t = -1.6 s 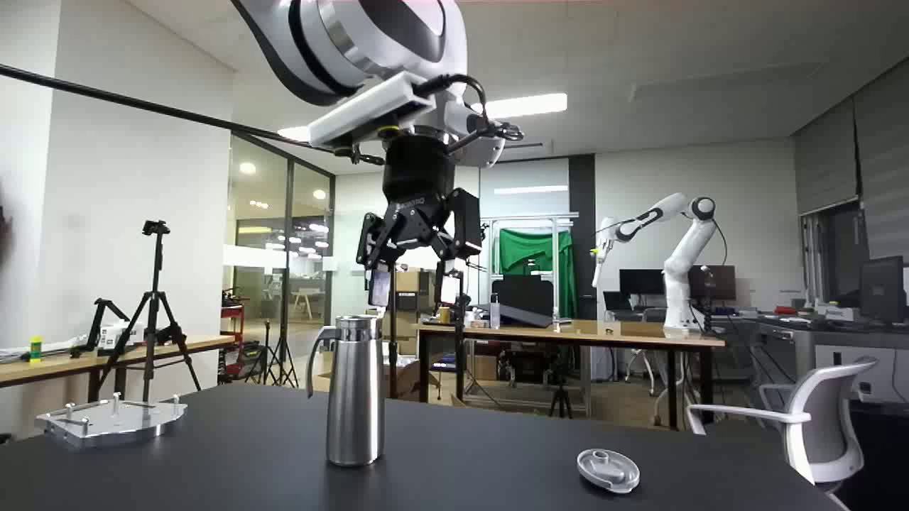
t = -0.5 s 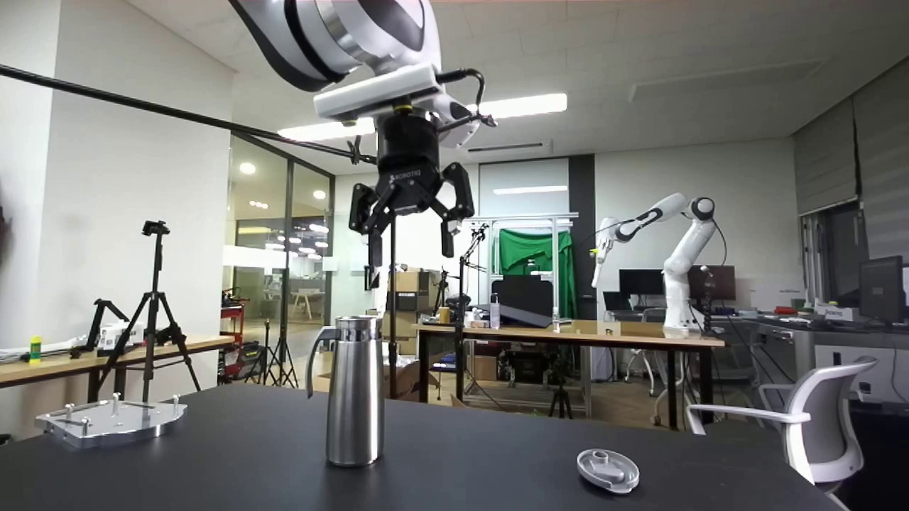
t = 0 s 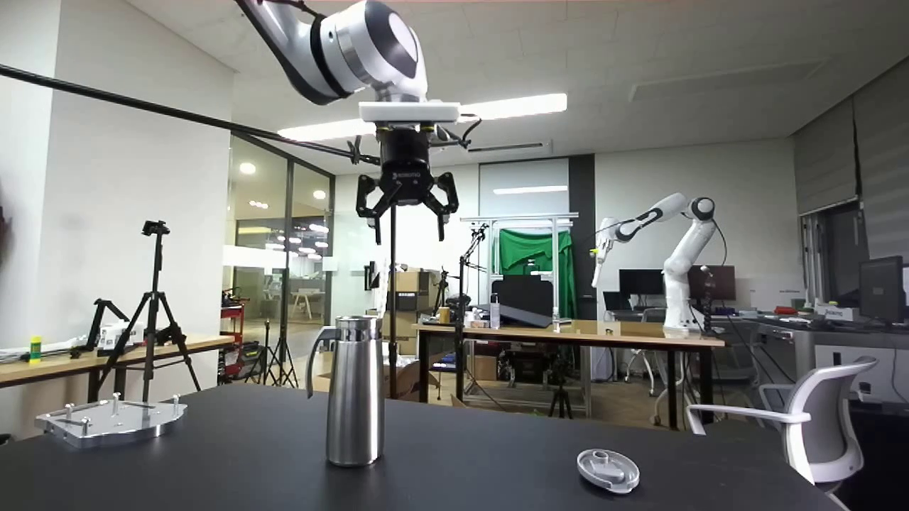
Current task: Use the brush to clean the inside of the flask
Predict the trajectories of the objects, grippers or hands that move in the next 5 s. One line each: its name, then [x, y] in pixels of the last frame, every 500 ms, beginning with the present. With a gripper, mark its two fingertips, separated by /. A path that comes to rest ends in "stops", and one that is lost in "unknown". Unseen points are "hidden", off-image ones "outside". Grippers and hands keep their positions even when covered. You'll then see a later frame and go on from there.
gripper: [440, 241]/[383, 244] [418, 260]/[366, 259] [413, 275]/[365, 272] [402, 285]/[366, 283] [397, 292]/[385, 293] [389, 304]/[368, 304] [404, 292]/[361, 294] [402, 284]/[356, 286] [393, 271]/[348, 266] [405, 273]/[363, 266] [407, 280]/[370, 275]

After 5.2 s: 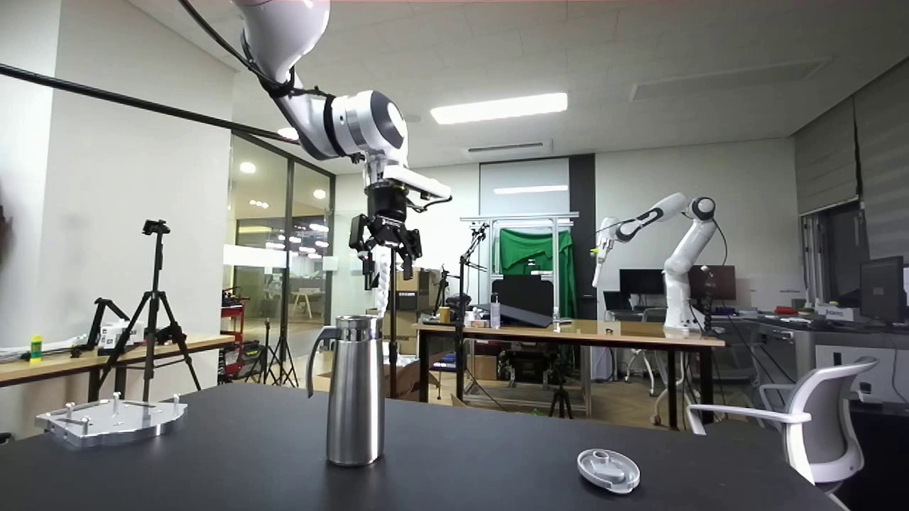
white-handled bottle brush: [369, 341] [369, 341] [369, 341] [369, 341] [369, 341] [371, 339] [370, 333] [365, 320] [363, 314] [366, 310] [370, 290]
gripper: [407, 280]/[370, 275] [406, 282]/[369, 277] [406, 282]/[371, 280] [402, 286]/[367, 283] [395, 290]/[368, 287] [385, 292]/[377, 291] [383, 283]/[377, 282] [374, 228]/[368, 228] [380, 278]/[374, 278] [382, 240]/[377, 240] [377, 245]/[371, 244]

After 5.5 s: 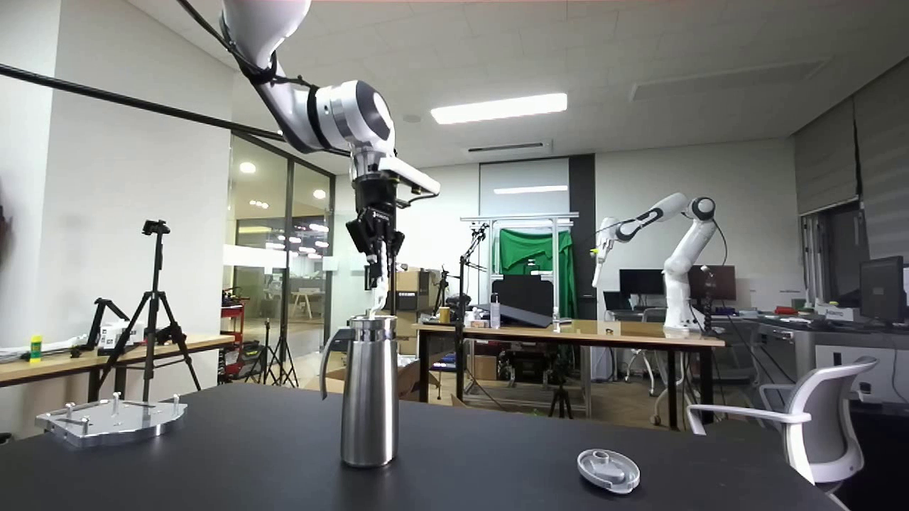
white-handled bottle brush: [372, 329] [376, 283] [375, 317] [372, 289] [370, 293] [371, 313] [373, 271] [371, 322] [372, 294] [371, 305] [369, 343]
gripper: [384, 278]/[378, 277] [386, 219]/[380, 218] [387, 287]/[382, 286] [382, 222]/[377, 220] [377, 248]/[372, 246] [380, 271]/[375, 269] [380, 206]/[375, 204] [374, 293]/[369, 291] [384, 235]/[379, 233] [379, 213]/[371, 209] [386, 212]/[364, 199]

